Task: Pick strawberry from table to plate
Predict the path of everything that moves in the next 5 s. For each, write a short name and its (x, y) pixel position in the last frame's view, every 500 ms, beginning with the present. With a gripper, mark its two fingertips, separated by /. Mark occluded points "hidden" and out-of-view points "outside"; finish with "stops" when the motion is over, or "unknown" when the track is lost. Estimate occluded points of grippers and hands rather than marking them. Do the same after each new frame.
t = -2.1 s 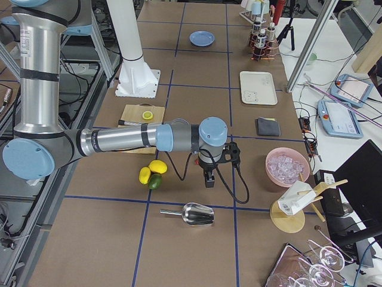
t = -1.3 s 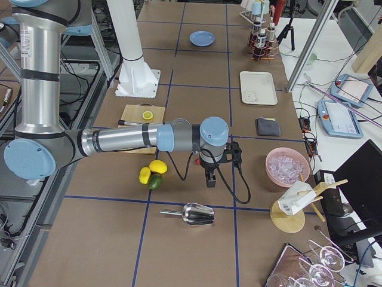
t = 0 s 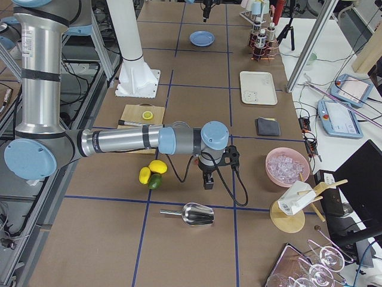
blue plate: (202, 38) (202, 38) (202, 39) (202, 39) (200, 50) (199, 63) (199, 74) (200, 80) (200, 83) stops
robot's left gripper: (206, 20)/(203, 23) (203, 29)/(201, 33) (202, 33)/(200, 36) (202, 36)/(201, 37) (203, 37)/(203, 37) (204, 53)/(204, 53) (199, 68)/(199, 69) (199, 73)/(199, 73) (198, 75)/(198, 76) (199, 74)/(199, 76) (203, 63)/(202, 66)
robot's right gripper: (204, 165)/(206, 185) (204, 165)/(206, 185) (204, 165)/(206, 185) (204, 164)/(207, 184) (205, 163)/(208, 183) (205, 162)/(208, 182) (205, 161)/(208, 181) (204, 159)/(207, 179) (204, 160)/(207, 179) (204, 160)/(207, 180) (203, 157)/(206, 176)

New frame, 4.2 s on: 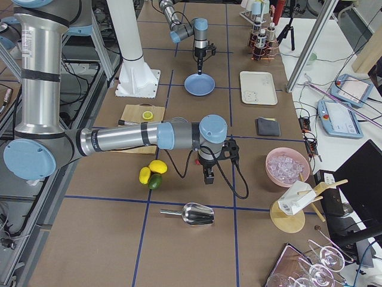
robot's left gripper: (198, 75)/(198, 76) (201, 70)/(200, 74) (204, 59)/(203, 62) (205, 55)/(204, 58) (205, 55)/(204, 58) (205, 54)/(205, 57) (206, 53)/(205, 56) (206, 53)/(205, 55) (203, 49)/(202, 51) (205, 46)/(204, 49) (205, 46)/(205, 49)
robot's right gripper: (204, 160)/(207, 180) (203, 160)/(206, 180) (205, 152)/(207, 171) (207, 150)/(208, 166) (204, 150)/(205, 166) (199, 152)/(199, 168) (198, 157)/(198, 168) (200, 155)/(200, 160) (209, 121)/(209, 126) (209, 87)/(208, 92) (207, 78)/(206, 82)

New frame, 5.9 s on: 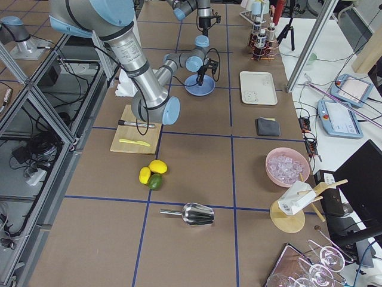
robot's left gripper: (205, 46)/(204, 49) (205, 46)/(204, 49) (205, 46)/(204, 49) (205, 46)/(205, 49) (209, 40)/(208, 44) (220, 18)/(216, 23) outside/(217, 3) outside outside outside/(208, 1) outside/(212, 1)
robot's right gripper: (201, 82)/(200, 86) (201, 85)/(200, 88) (201, 83)/(199, 88) (204, 78)/(200, 87) (210, 85)/(207, 96) (215, 123)/(215, 138) (216, 159)/(220, 179) (212, 173)/(215, 195) (208, 176)/(210, 197) (207, 171)/(210, 191) (207, 169)/(211, 189)

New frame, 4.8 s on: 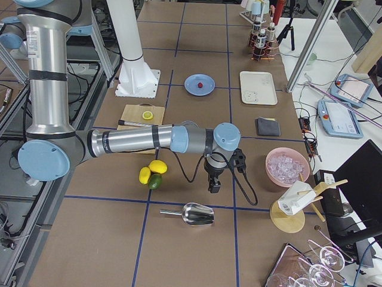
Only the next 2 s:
robot's right gripper: (207, 169)/(210, 189) (207, 170)/(211, 189) (213, 167)/(216, 187) (215, 172)/(218, 192) (215, 173)/(217, 193)

